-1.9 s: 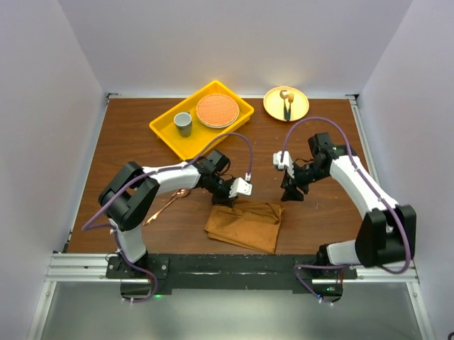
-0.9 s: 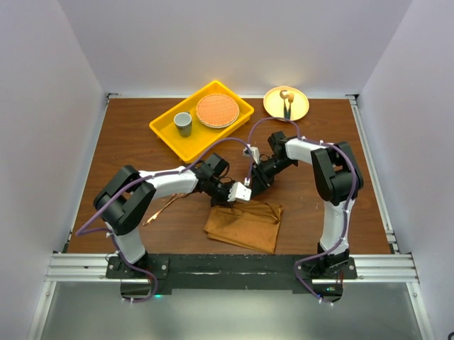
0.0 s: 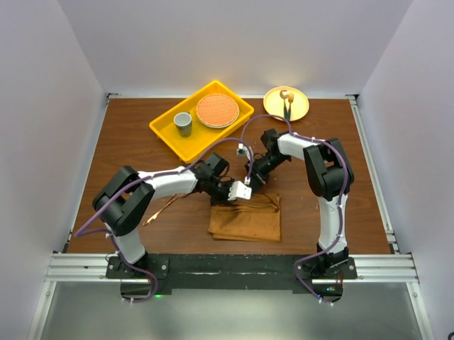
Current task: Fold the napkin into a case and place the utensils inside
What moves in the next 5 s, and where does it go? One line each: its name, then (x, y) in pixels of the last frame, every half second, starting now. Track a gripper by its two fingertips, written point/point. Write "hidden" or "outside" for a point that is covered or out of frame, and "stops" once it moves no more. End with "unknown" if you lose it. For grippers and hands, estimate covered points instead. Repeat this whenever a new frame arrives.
brown cloth napkin: (246, 218) (242, 202) (239, 192) stops
robot's left gripper: (231, 204)/(231, 204) (215, 171)/(216, 178) (217, 169)/(218, 177) (218, 177)/(218, 182) (217, 179)/(217, 184) (217, 179)/(217, 184) (217, 179)/(217, 184) (217, 180)/(217, 185) (217, 180)/(217, 186) (212, 170)/(215, 177) (204, 177)/(210, 182)
robot's right gripper: (248, 194)/(248, 194) (241, 171)/(241, 171) (241, 172)/(241, 171) (242, 158)/(245, 155) (265, 171)/(270, 171) (265, 171)/(269, 171) (267, 173)/(267, 173) (265, 175)/(269, 176) (265, 174)/(265, 174) (265, 182)/(265, 182) (265, 182)/(265, 182)

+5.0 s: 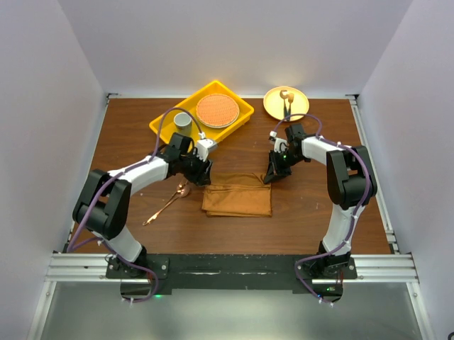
robot's left gripper: (204, 177)/(210, 182) (208, 175)/(212, 177) (208, 178)/(212, 180) (208, 178)/(213, 180) (211, 179)/(211, 179) (210, 182)/(210, 182) (208, 187)/(209, 187) (226, 181)/(229, 193) (232, 187)/(232, 199) (233, 188)/(232, 195) (234, 187)/(234, 190)

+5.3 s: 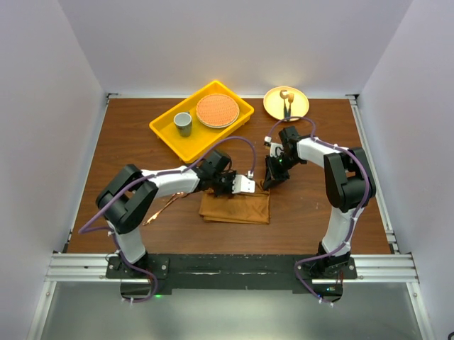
robot's left gripper: (233, 190)/(233, 191) (234, 190)/(234, 190) (235, 184)/(235, 184) (235, 197)/(235, 197) (232, 196)/(232, 202) (227, 191)/(227, 191) (219, 184)/(221, 188) (228, 164)/(239, 171) (230, 186)/(241, 182) (225, 187)/(234, 183) (242, 171)/(243, 172)

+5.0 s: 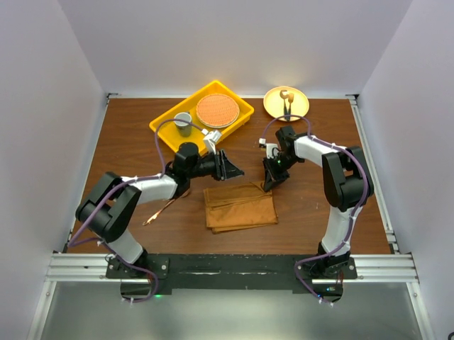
brown cloth napkin: (240, 208) (240, 208) (241, 207) (241, 206) (241, 206) (240, 205) (240, 205) (240, 205) (240, 205) (242, 198) (239, 195)
robot's left gripper: (241, 172)/(243, 172) (254, 178)/(254, 178) (257, 182)/(257, 182) (258, 182)/(258, 182) (258, 183)/(258, 183) (258, 183)/(258, 183) (246, 171)/(251, 180) (239, 221)/(237, 231) (239, 221)/(239, 221) (243, 201)/(243, 201) (237, 192)/(237, 192)
robot's right gripper: (266, 190)/(266, 190) (266, 190)/(266, 190) (267, 190)/(267, 190) (269, 184)/(273, 184) (262, 178)/(264, 178) (266, 194)/(267, 194) stops

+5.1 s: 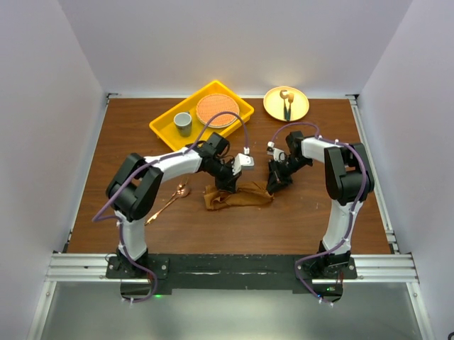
brown cloth napkin: (238, 195) (240, 193) (241, 194) (241, 193) (241, 193) (239, 191) (238, 191) (238, 191) (238, 190) (238, 188) (239, 183)
robot's left gripper: (236, 192)/(236, 192) (239, 186)/(239, 186) (237, 190)/(237, 190) (237, 190)/(237, 190) (237, 190)/(237, 190) (236, 189)/(236, 189) (230, 174)/(232, 181) (240, 168)/(241, 180) (244, 185)/(243, 191) (242, 187)/(242, 187) (236, 180)/(236, 184)
robot's right gripper: (267, 194)/(267, 194) (268, 193)/(268, 193) (267, 185)/(269, 185) (268, 171)/(275, 171) (259, 179)/(264, 178) (265, 183)/(265, 183) stops

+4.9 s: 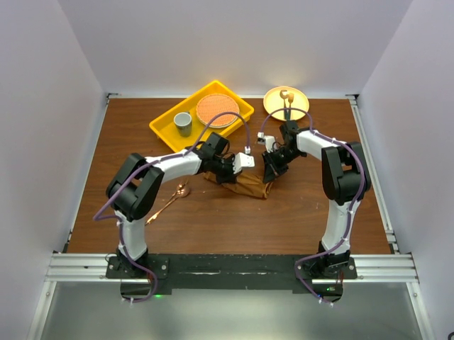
brown cloth napkin: (239, 183) (239, 183) (239, 183) (239, 183) (238, 182) (238, 186) (239, 208) stops
robot's left gripper: (236, 182)/(236, 182) (238, 176)/(239, 184) (241, 180)/(241, 185) (243, 180)/(243, 180) (243, 166)/(243, 175) (242, 181)/(242, 181) (233, 196)/(234, 201) (247, 196)/(247, 204) (251, 208)/(251, 214) (251, 206)/(251, 210) (249, 205)/(250, 210)
robot's right gripper: (265, 182)/(265, 182) (265, 182)/(265, 182) (265, 182)/(265, 182) (265, 182)/(265, 182) (265, 182)/(265, 182) (266, 183)/(266, 183) (265, 200)/(265, 200) stops

